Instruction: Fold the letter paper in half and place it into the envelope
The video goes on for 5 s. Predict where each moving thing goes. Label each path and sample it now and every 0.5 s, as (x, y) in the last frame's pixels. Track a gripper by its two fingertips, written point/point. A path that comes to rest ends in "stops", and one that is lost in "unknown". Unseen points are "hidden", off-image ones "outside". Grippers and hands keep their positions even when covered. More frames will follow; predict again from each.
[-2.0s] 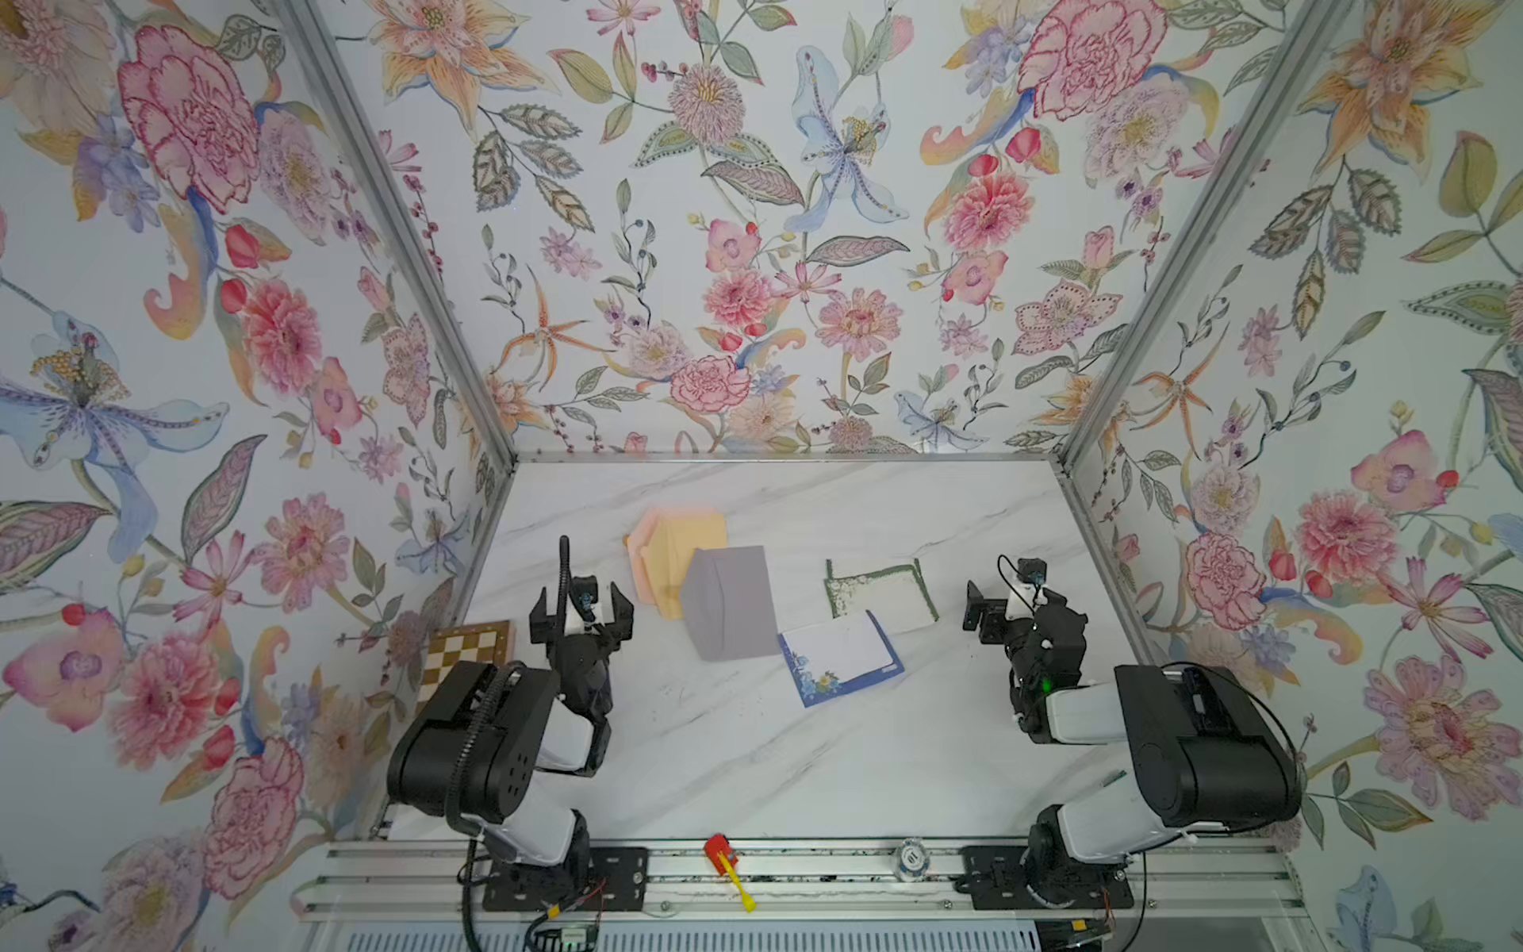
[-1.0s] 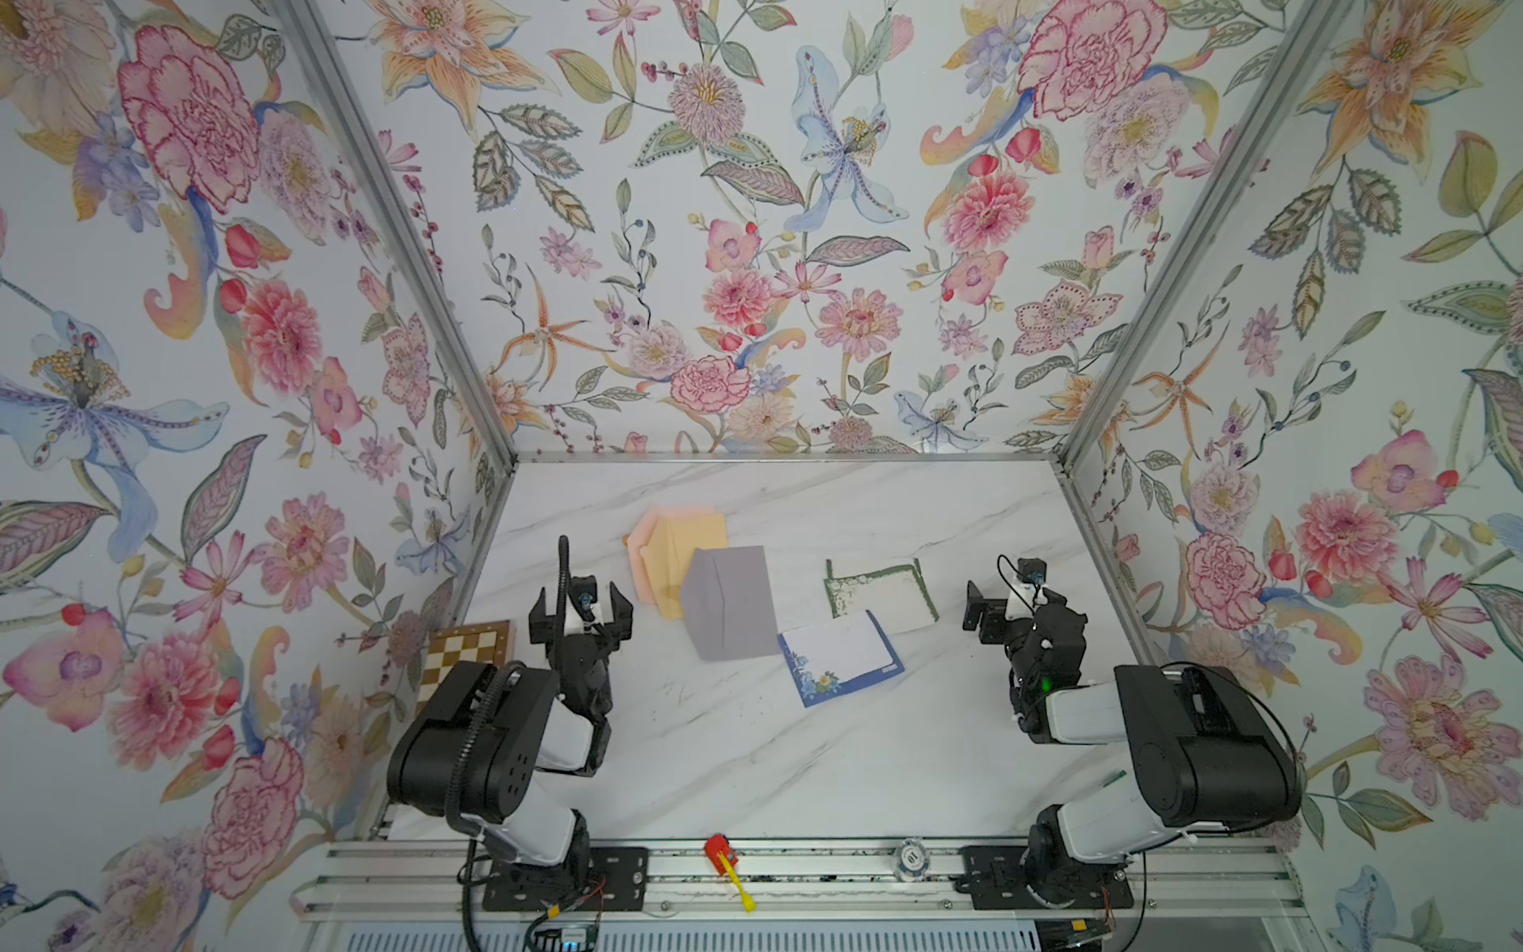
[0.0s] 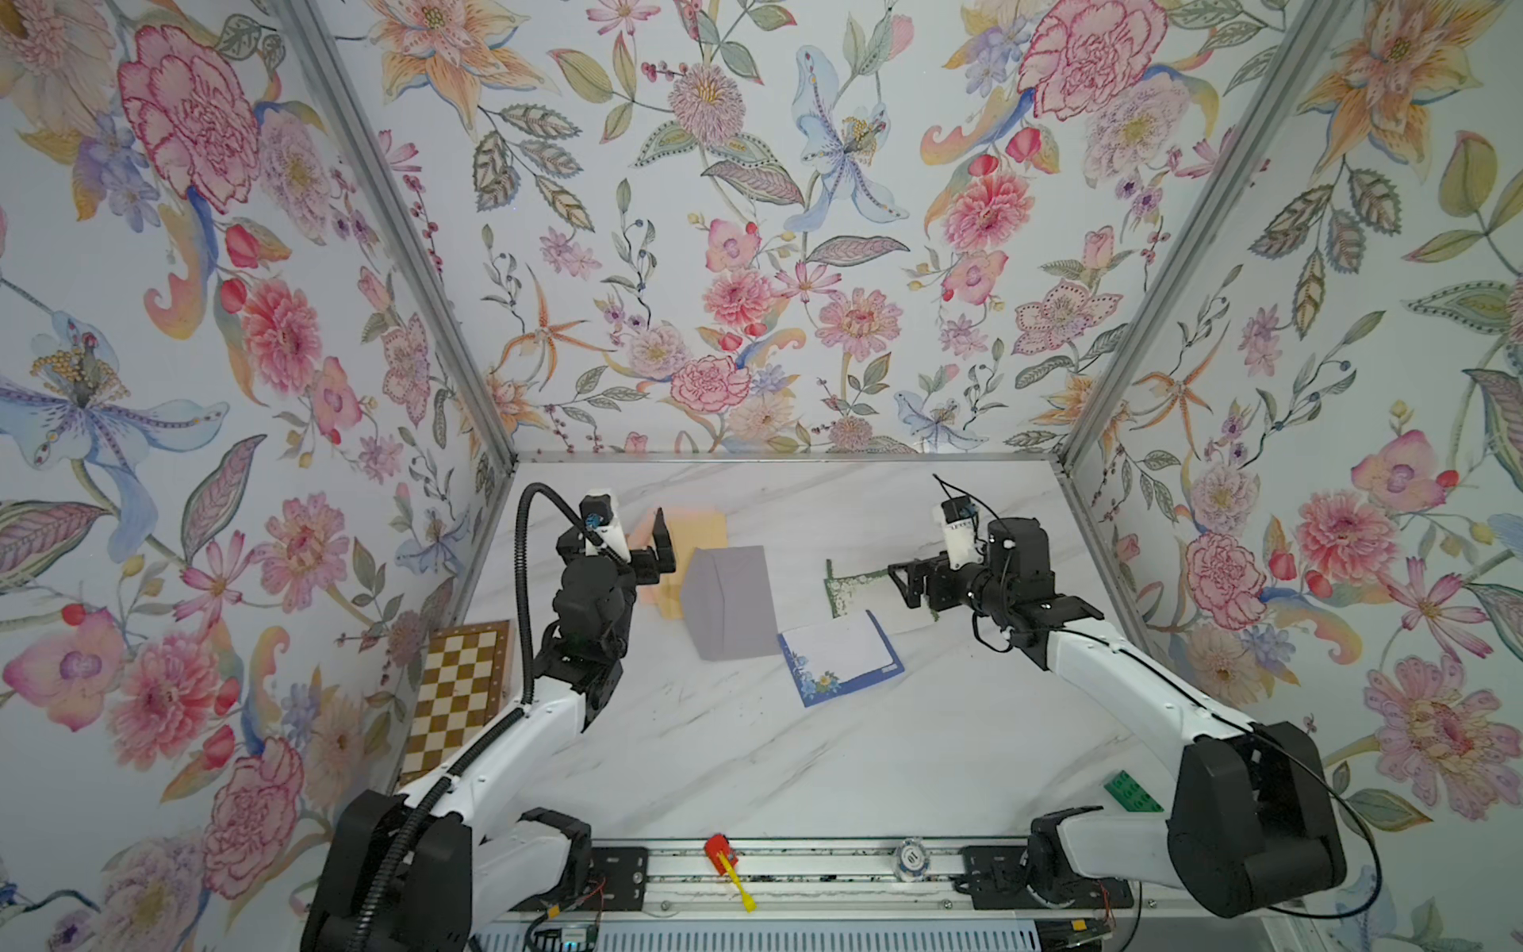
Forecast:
left gripper: (600, 514)/(659, 507) (717, 575)/(744, 563) (776, 611)/(790, 599) (787, 634)/(798, 620) (782, 665)/(791, 649) (798, 681)/(811, 664) (808, 687)/(822, 668) (813, 689)/(829, 670) (816, 690)/(833, 671) stops
right gripper: (888, 566)/(911, 602) (860, 611)/(884, 634) (852, 631)/(875, 650) (862, 643)/(883, 660) (863, 647)/(885, 663) (862, 647)/(885, 664) (860, 653)/(881, 668) (856, 656)/(878, 670) stops

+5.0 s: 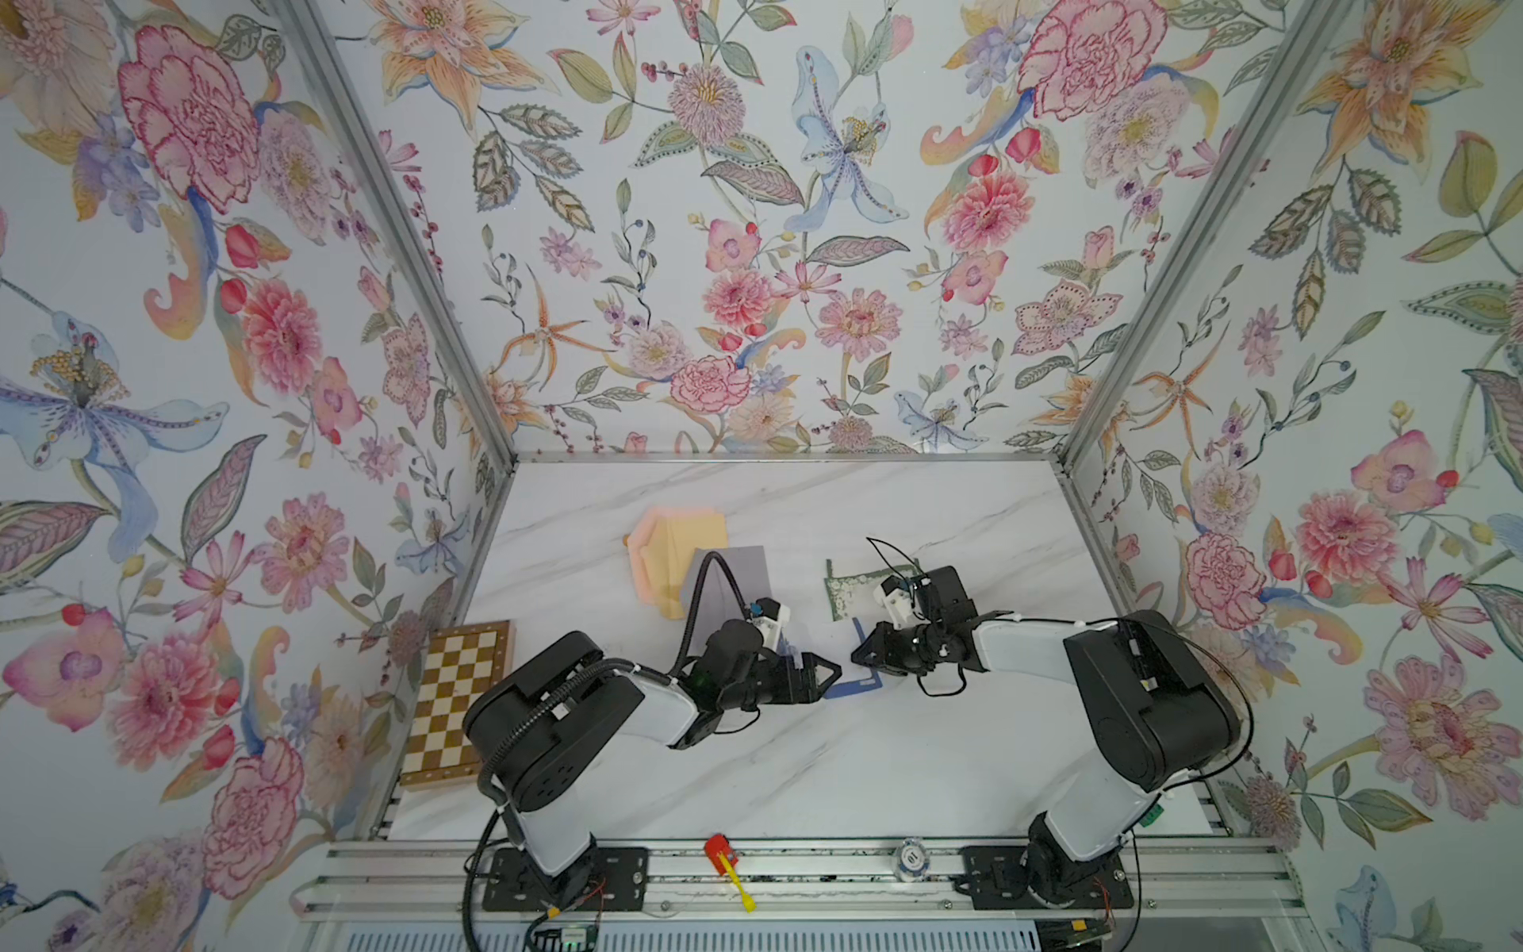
left gripper: (826, 690)/(842, 671) (826, 688)/(840, 669) (809, 688)/(816, 676) (797, 686)/(803, 676) (792, 685)/(797, 676) (793, 686)/(798, 678) (796, 682)/(800, 675) (800, 666)/(802, 659) (811, 651)/(813, 644) stops

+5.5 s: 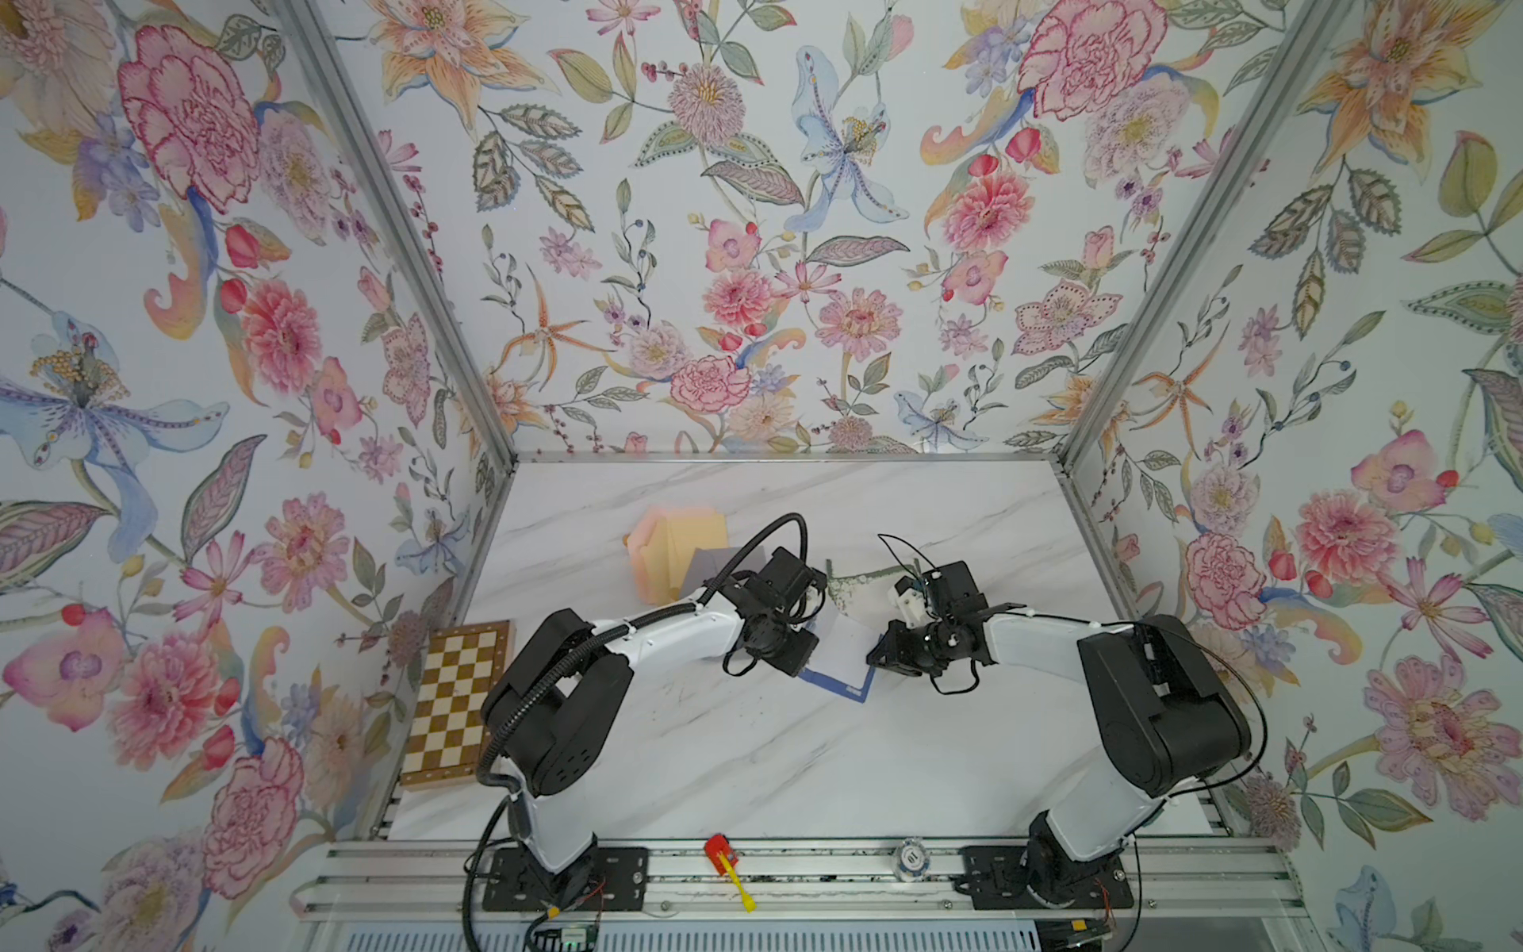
blue-bordered letter paper: (842, 650) (842, 646) (842, 645) (842, 646) (840, 647) (840, 650) (840, 657) (850, 657) (852, 671) (851, 678) (850, 684)
left gripper: (809, 652)/(814, 645) (814, 652)/(819, 645) (819, 654)/(824, 646) (822, 659)/(827, 652) (823, 667)/(828, 660) (826, 671)/(830, 664) (835, 681)/(840, 674) (838, 690)/(842, 683) (844, 706)/(848, 699) (846, 714)/(851, 706) (847, 720)/(852, 711)
right gripper: (866, 657)/(873, 664) (861, 655)/(868, 662) (859, 654)/(866, 662) (857, 656)/(865, 663) (855, 659)/(862, 666) (852, 662)/(859, 669) (857, 664)/(864, 671) (909, 619)/(916, 626) (869, 623)/(877, 630) (852, 638)/(859, 644) (840, 656)/(847, 661)

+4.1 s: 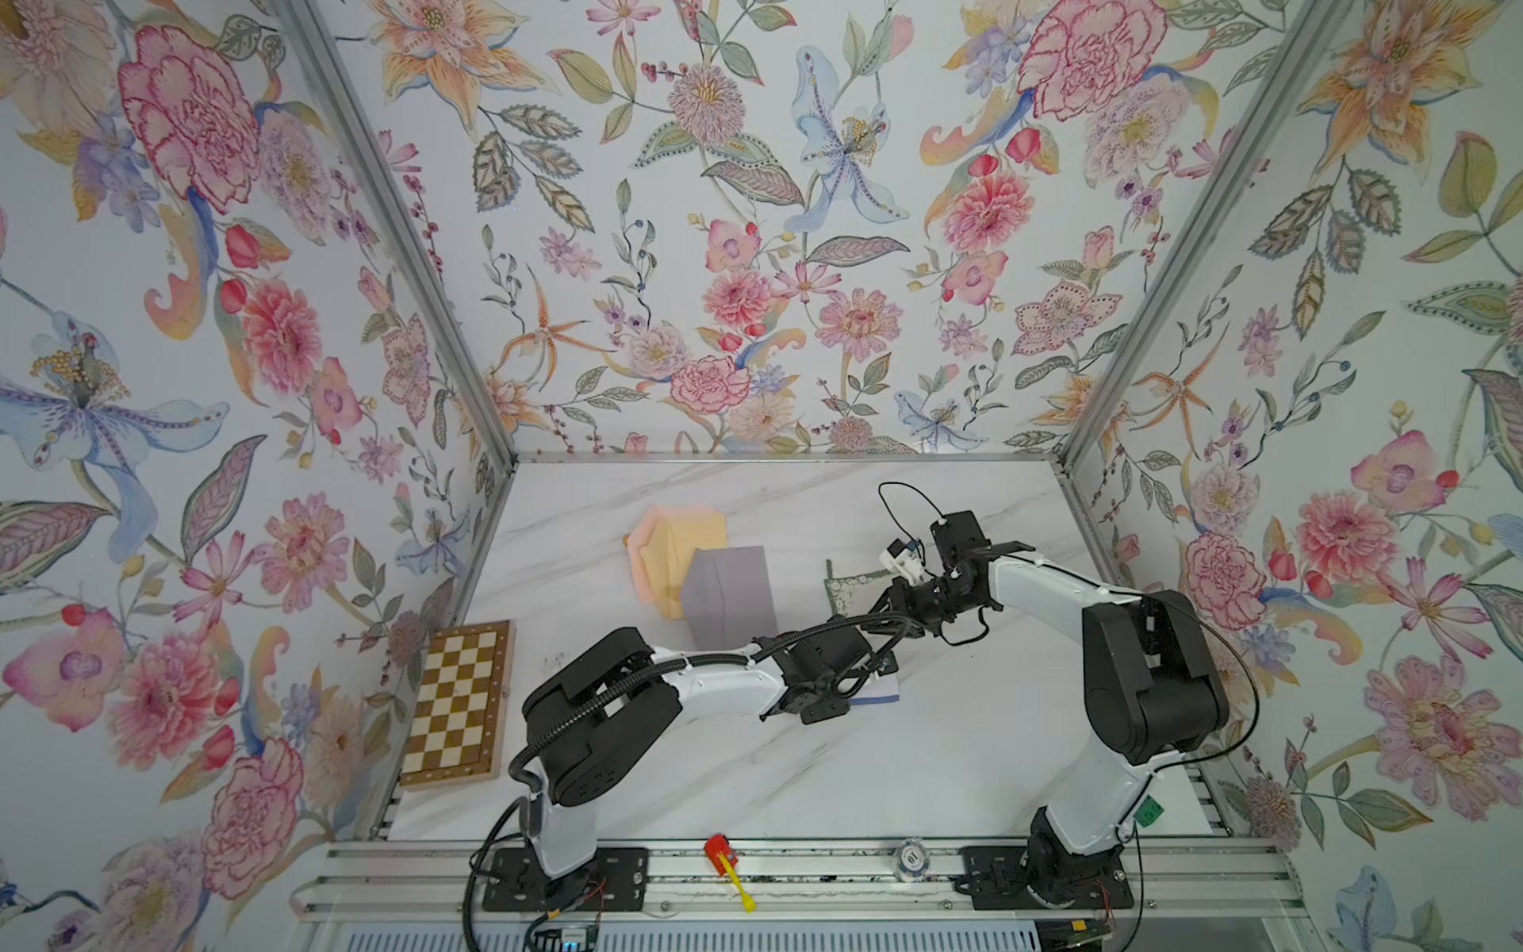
right gripper: (861, 624)/(869, 631) (850, 641)/(857, 647) (838, 659)/(845, 664) (825, 666)/(832, 671) (819, 666)/(826, 671) (829, 664)/(836, 669) (840, 662)/(847, 667) (853, 665)/(860, 670) (868, 671)/(875, 675) (882, 676)/(889, 681) (889, 678)/(898, 684)

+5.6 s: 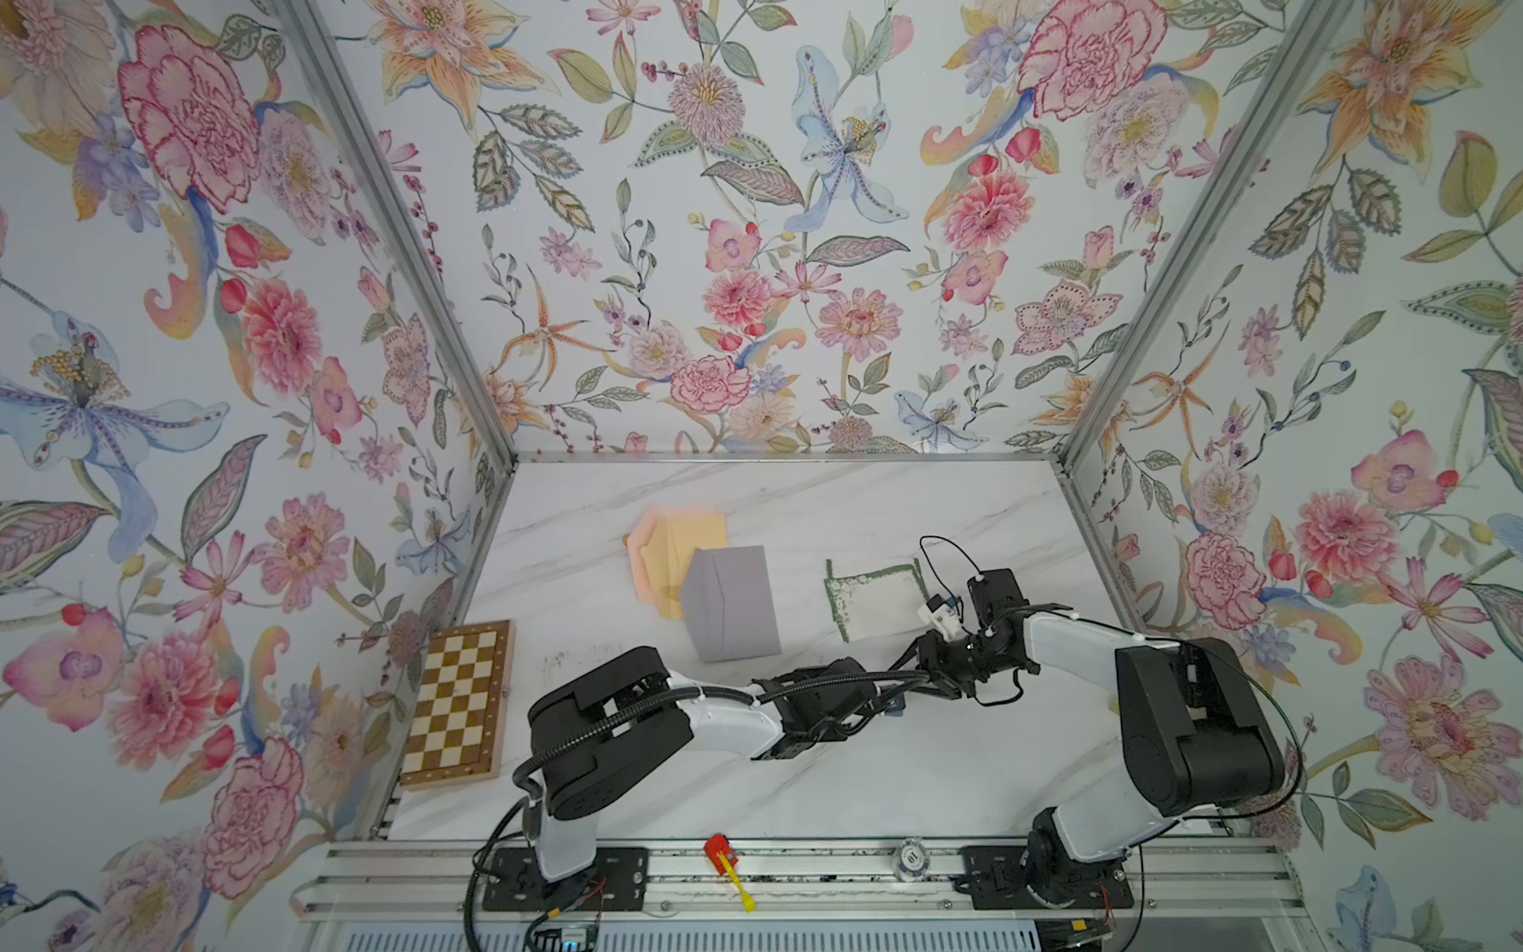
left gripper: (857, 724)/(864, 714) (857, 724)/(864, 714) (846, 732)/(857, 718) (827, 724)/(842, 704) (795, 658)/(814, 636) (797, 654)/(818, 641) (805, 665)/(827, 655) (810, 669)/(831, 659) (813, 674)/(834, 665) stops
right gripper: (885, 676)/(899, 688) (887, 676)/(899, 690) (885, 675)/(897, 688) (881, 674)/(893, 687) (869, 680)/(884, 694) (860, 685)/(880, 702) (856, 682)/(875, 699) stops

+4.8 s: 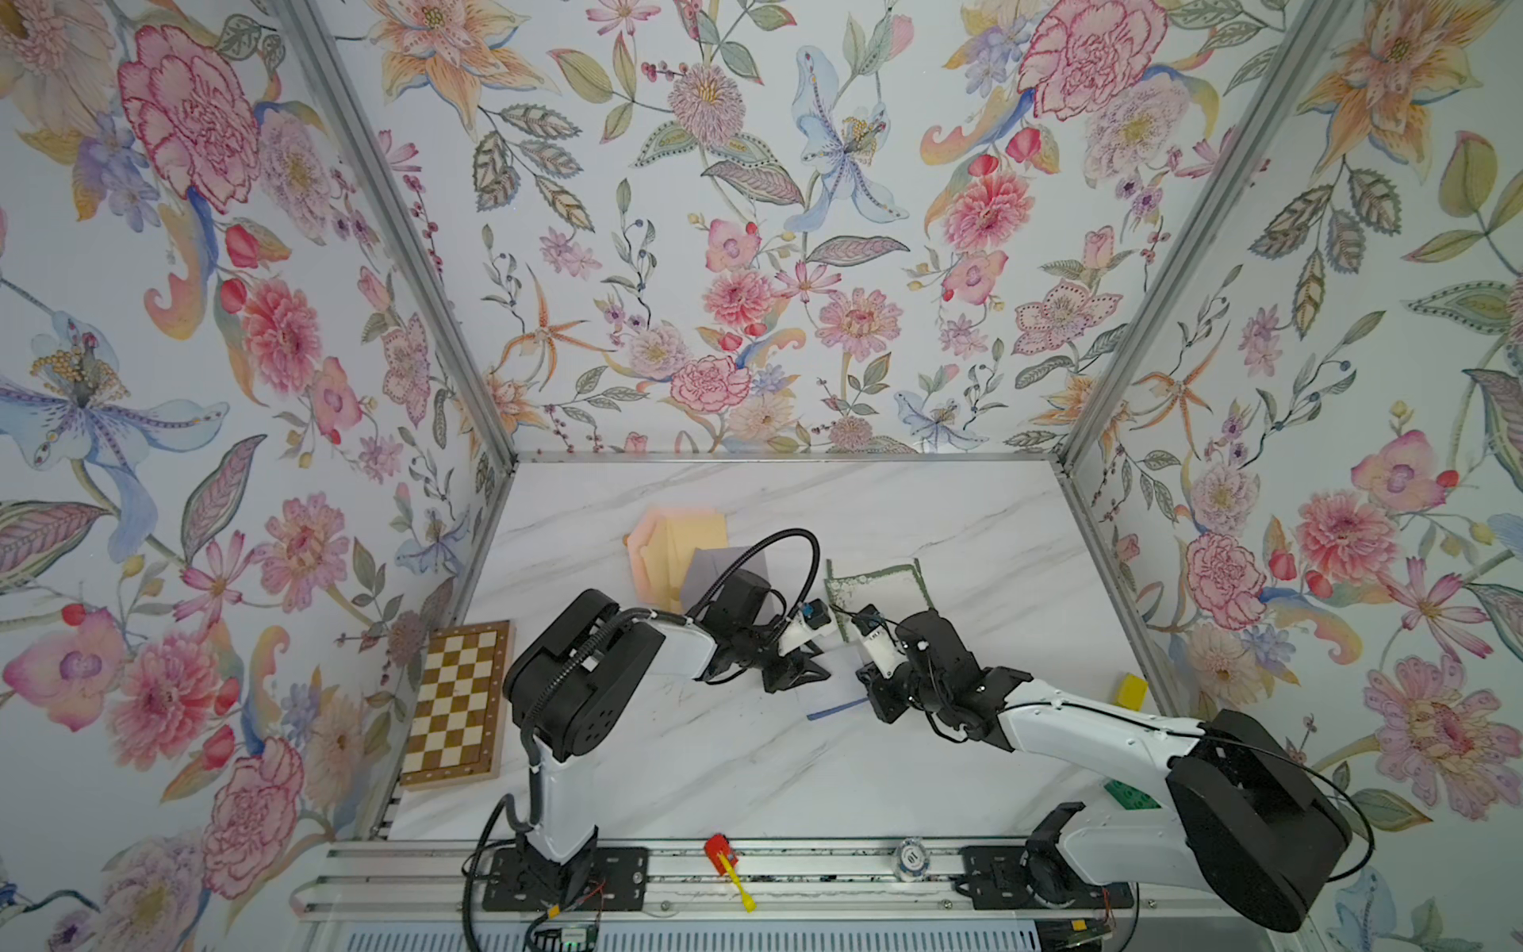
blue-bordered letter paper: (830, 678) (830, 684) (830, 689) (833, 688) (835, 679) (835, 671) (826, 574) (826, 552) stops
left gripper: (816, 681)/(833, 674) (818, 683)/(833, 677) (821, 685)/(833, 680) (825, 683)/(835, 678) (828, 676)/(834, 672) (826, 666)/(830, 662) (811, 581)/(814, 576) (809, 569)/(811, 564) (809, 571)/(811, 566) stops
right gripper: (854, 671)/(871, 693) (855, 669)/(872, 691) (856, 667)/(873, 690) (859, 662)/(873, 688) (860, 656)/(877, 682) (861, 650)/(885, 678) (911, 569)/(880, 595) (873, 559)/(854, 578) (859, 551)/(846, 568) (846, 557)/(839, 567) (838, 562)/(835, 568)

